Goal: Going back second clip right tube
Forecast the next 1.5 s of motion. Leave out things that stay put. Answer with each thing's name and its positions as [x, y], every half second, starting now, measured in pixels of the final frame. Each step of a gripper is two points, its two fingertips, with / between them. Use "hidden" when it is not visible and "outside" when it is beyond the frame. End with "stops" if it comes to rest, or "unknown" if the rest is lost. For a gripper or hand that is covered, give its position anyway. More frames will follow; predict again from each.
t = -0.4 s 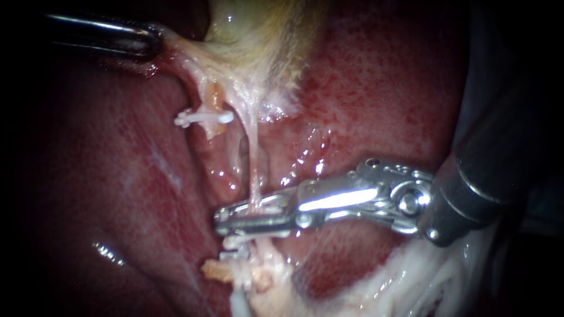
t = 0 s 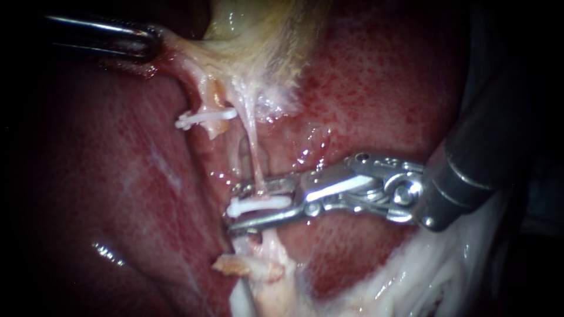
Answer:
left gripper: [160, 39]/[157, 53] [159, 40]/[155, 54] [172, 51]/[168, 65] [181, 58]/[175, 72]
right gripper: [233, 189]/[228, 227] [289, 162]/[287, 211] [331, 152]/[331, 207] [356, 145]/[357, 204]

